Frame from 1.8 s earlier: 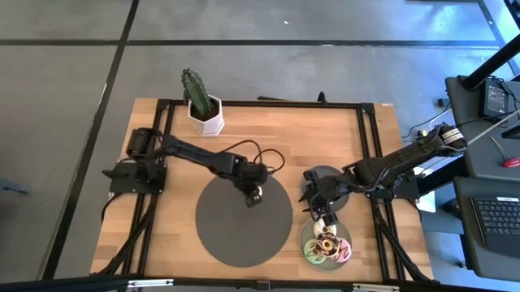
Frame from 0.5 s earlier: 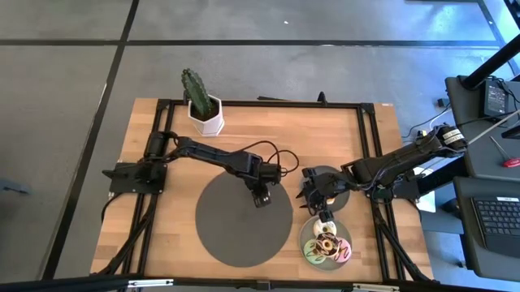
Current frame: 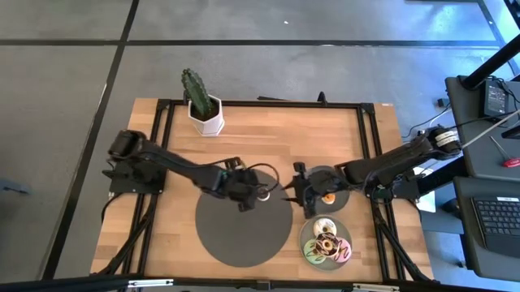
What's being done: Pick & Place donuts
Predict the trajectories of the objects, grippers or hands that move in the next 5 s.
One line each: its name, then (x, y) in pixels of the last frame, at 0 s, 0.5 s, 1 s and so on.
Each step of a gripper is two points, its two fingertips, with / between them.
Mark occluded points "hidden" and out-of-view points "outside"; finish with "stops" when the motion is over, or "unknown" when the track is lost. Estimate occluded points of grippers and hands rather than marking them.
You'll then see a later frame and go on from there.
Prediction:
small chocolate-topped donut: (263, 193) (263, 193) (263, 193) (264, 193) (278, 192) (301, 191) (324, 191) stops
robot's left gripper: (250, 178)/(252, 184) (256, 191)/(257, 199) (254, 192)/(255, 199) (254, 192)/(255, 199) (254, 192)/(255, 199) (254, 192)/(255, 199) (255, 191)/(255, 198) stops
robot's right gripper: (284, 200)/(282, 191) (266, 194)/(265, 186) (263, 192)/(262, 185) (264, 191)/(264, 188) (265, 189)/(265, 189) (292, 187)/(292, 187) (325, 186)/(325, 186) (326, 189)/(326, 189) (325, 187)/(326, 186) (325, 188)/(326, 185) (320, 182)/(323, 176)

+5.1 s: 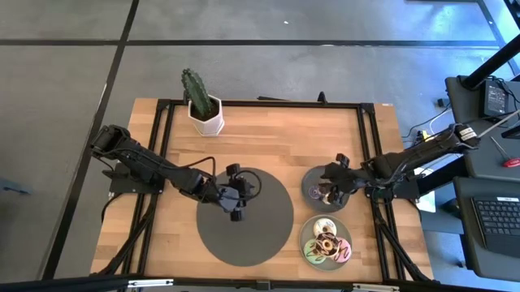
robot's left gripper: (255, 188)/(256, 195) (241, 179)/(242, 186) (219, 163)/(220, 169) (210, 158)/(210, 164) (204, 152)/(204, 159) stops
robot's right gripper: (319, 184)/(321, 178) (323, 190)/(323, 183) (331, 183)/(330, 176) (336, 169)/(336, 162) (330, 168)/(331, 161) (329, 177)/(329, 169) (327, 176)/(326, 168) (326, 169)/(325, 162) stops

